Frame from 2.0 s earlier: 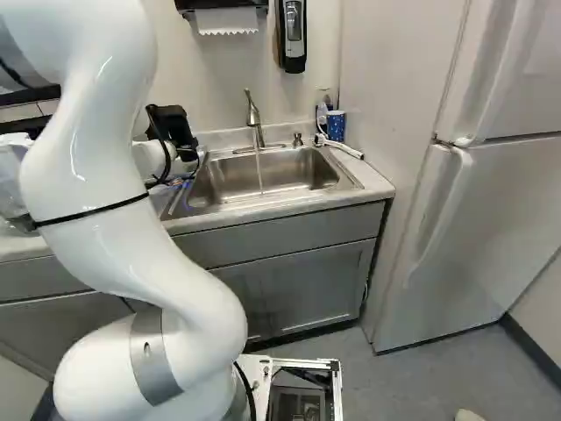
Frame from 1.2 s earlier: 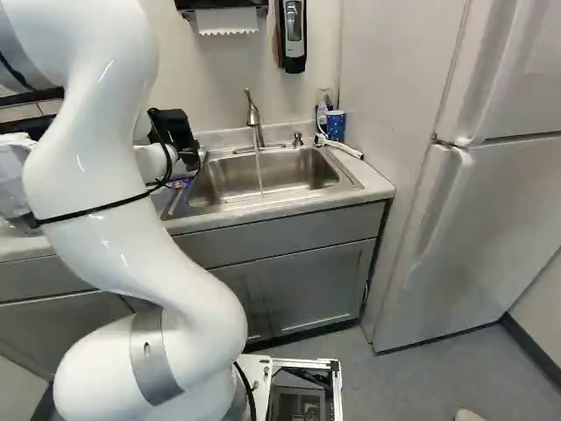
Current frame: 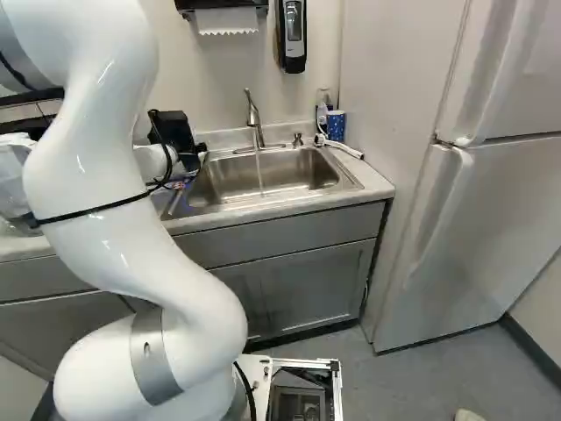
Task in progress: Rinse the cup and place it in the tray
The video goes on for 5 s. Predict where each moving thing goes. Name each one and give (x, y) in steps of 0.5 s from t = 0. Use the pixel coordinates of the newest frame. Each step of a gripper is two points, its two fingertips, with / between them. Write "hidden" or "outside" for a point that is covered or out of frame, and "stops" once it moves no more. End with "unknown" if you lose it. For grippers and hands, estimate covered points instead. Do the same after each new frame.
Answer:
black robot gripper: (167, 151)/(204, 146) (164, 146)/(203, 140) (162, 138)/(202, 132) (159, 128)/(199, 122) (157, 117)/(197, 112) (158, 107)/(199, 102) (162, 99)/(204, 95) (168, 91)/(210, 87) (175, 83)/(218, 80) (185, 73)/(229, 71) (195, 66)/(239, 64)

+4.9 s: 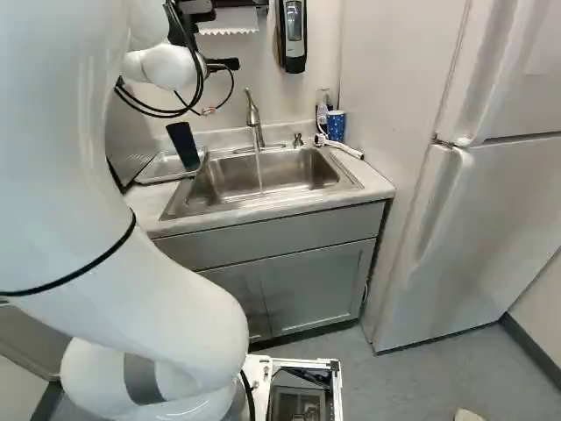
black robot gripper: (193, 66)/(238, 63) (202, 68)/(245, 65) (208, 71)/(249, 69) (209, 76)/(248, 74) (209, 81)/(247, 78) (208, 85)/(247, 82) (209, 87)/(247, 85) (210, 88)/(249, 85) (212, 89)/(252, 86) (218, 92)/(261, 88) (222, 102)/(267, 98)

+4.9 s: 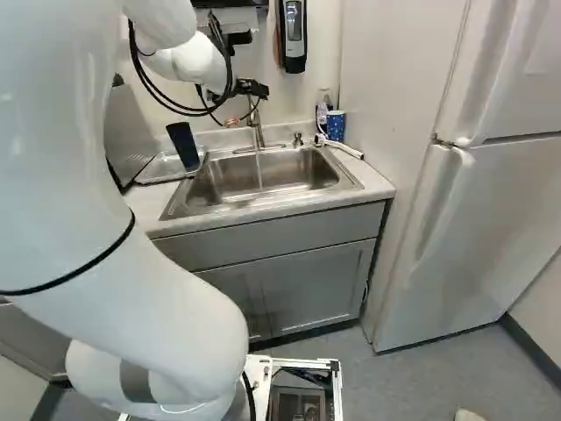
black robot gripper: (222, 97)/(266, 93) (223, 121)/(268, 118) (216, 145)/(263, 143) (219, 139)/(265, 136) (224, 115)/(269, 111) (228, 93)/(273, 89) (228, 83)/(273, 81) (222, 82)/(265, 80) (217, 81)/(258, 78) (213, 79)/(252, 77) (211, 81)/(249, 79)

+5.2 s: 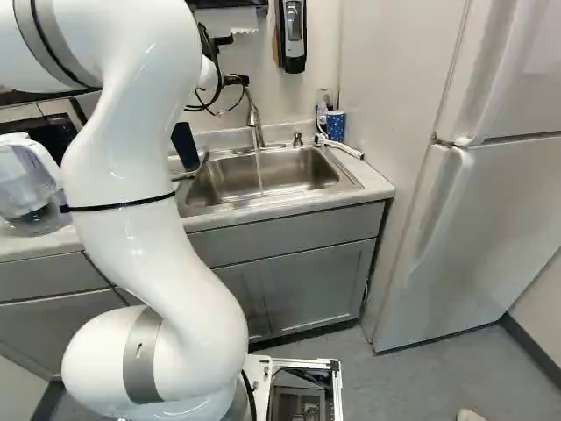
black robot gripper: (210, 82)/(248, 80) (209, 85)/(247, 82) (212, 89)/(251, 86) (215, 93)/(255, 90) (219, 96)/(262, 93) (225, 98)/(270, 95) (224, 120)/(270, 116) (220, 137)/(267, 135) (216, 146)/(265, 146) stops

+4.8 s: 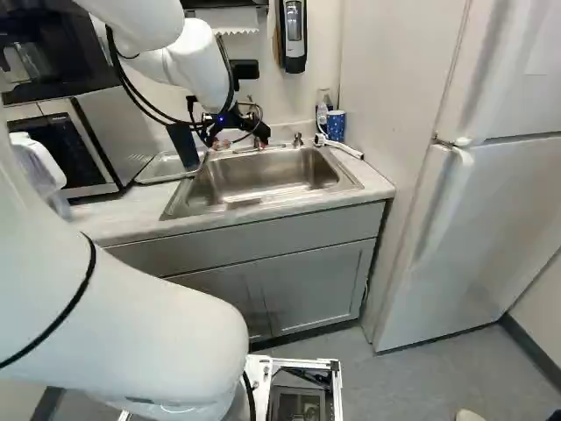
dark blue cup: (183, 146) (182, 145) (195, 139) (208, 134) (229, 128) (241, 125) (244, 123) (248, 122) stops
metal faucet handle: (251, 102) (250, 101) (258, 99) (267, 97) (285, 95) (295, 94) stops

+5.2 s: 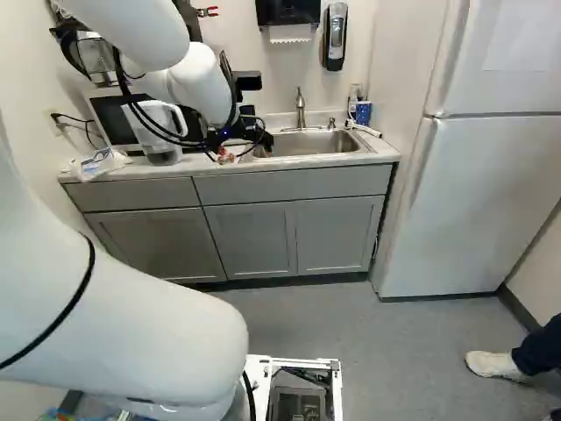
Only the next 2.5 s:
black robot gripper: (222, 154)/(269, 153) (228, 161)/(273, 159) (232, 173)/(278, 170) (236, 184)/(281, 181) (239, 198)/(281, 192) (240, 206)/(280, 198)

